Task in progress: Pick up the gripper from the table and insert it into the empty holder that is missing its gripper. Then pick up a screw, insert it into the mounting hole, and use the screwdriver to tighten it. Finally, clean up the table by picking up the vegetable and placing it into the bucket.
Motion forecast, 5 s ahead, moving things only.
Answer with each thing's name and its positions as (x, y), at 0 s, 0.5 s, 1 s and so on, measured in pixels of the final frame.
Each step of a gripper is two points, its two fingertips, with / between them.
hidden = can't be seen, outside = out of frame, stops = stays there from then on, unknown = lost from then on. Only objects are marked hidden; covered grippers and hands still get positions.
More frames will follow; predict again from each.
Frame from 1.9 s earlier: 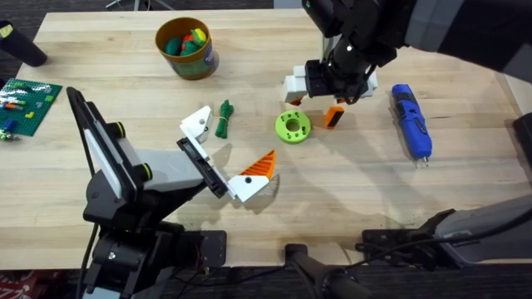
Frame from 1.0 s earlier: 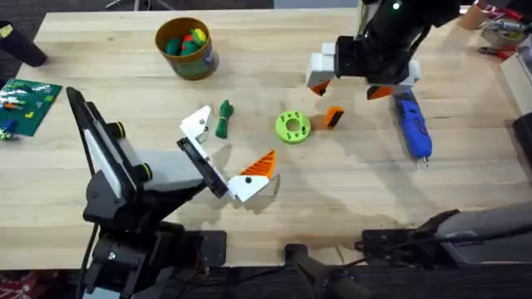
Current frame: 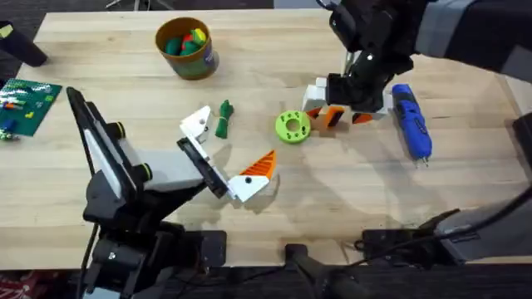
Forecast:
orange gripper finger with black pad: (334, 117) (333, 118) (333, 118) (333, 118) (339, 87) (336, 73) (328, 86) (305, 100) (278, 112) (253, 117) (244, 123)
robot's right gripper: (316, 115)/(353, 119) (327, 117)/(343, 119) (333, 118)/(336, 118) (336, 119)/(336, 119) (347, 88)/(347, 88) (355, 76)/(355, 76) (339, 88)/(339, 88) (318, 110)/(318, 110) (296, 120)/(296, 120) (267, 119)/(267, 119) (252, 132)/(252, 132)

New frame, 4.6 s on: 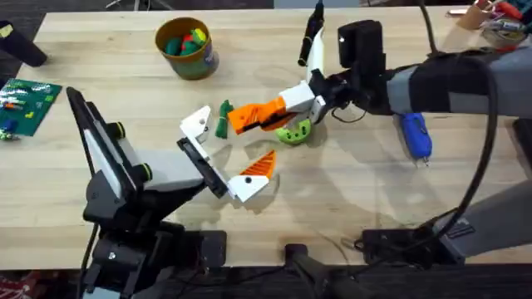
orange gripper finger with black pad: (248, 118) (243, 124) (238, 131) (240, 136) (244, 142) (252, 136) (250, 134) (247, 136) stops
robot's left gripper: (242, 115)/(273, 151) (242, 115)/(273, 151) (242, 115)/(273, 151) (249, 121)/(278, 160) (254, 126)/(280, 167) (255, 127)/(281, 168) (255, 128)/(281, 168) stops
robot's right gripper: (262, 120)/(262, 120) (251, 133)/(251, 133) (251, 133)/(251, 133) (251, 133)/(251, 133) (257, 143)/(257, 143) (267, 140)/(267, 140) (264, 137)/(264, 137) (263, 138)/(263, 138) (261, 141)/(261, 141) stops

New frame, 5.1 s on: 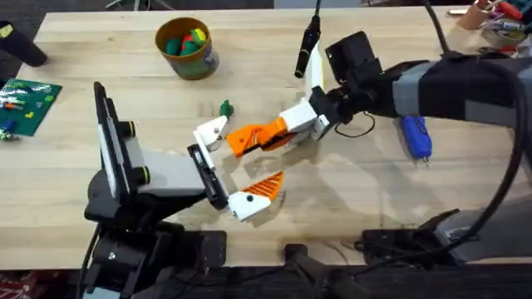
orange gripper finger with black pad: (246, 140) (244, 140) (242, 141) (239, 142) (238, 139) (236, 138) (234, 138) (232, 136) (228, 134) (225, 132) (224, 131)
robot's right gripper: (261, 142)/(261, 142) (260, 143)/(260, 143) (254, 143)/(254, 143) (254, 143)/(254, 143) (251, 139)/(251, 139) (251, 141)/(251, 141) (245, 137)/(245, 137) (241, 137)/(241, 137) (236, 134)/(236, 134) (232, 133)/(232, 133) (231, 128)/(231, 128)

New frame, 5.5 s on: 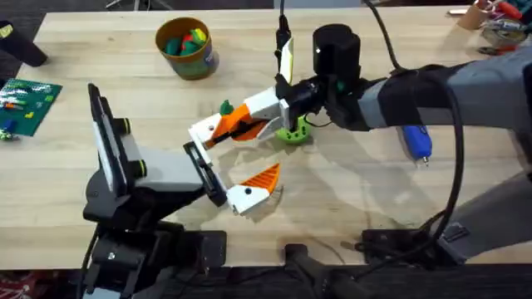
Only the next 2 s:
robot's right gripper: (230, 128)/(230, 128) (230, 128)/(230, 128) (230, 128)/(230, 128) (220, 113)/(234, 138) (225, 110)/(239, 135)

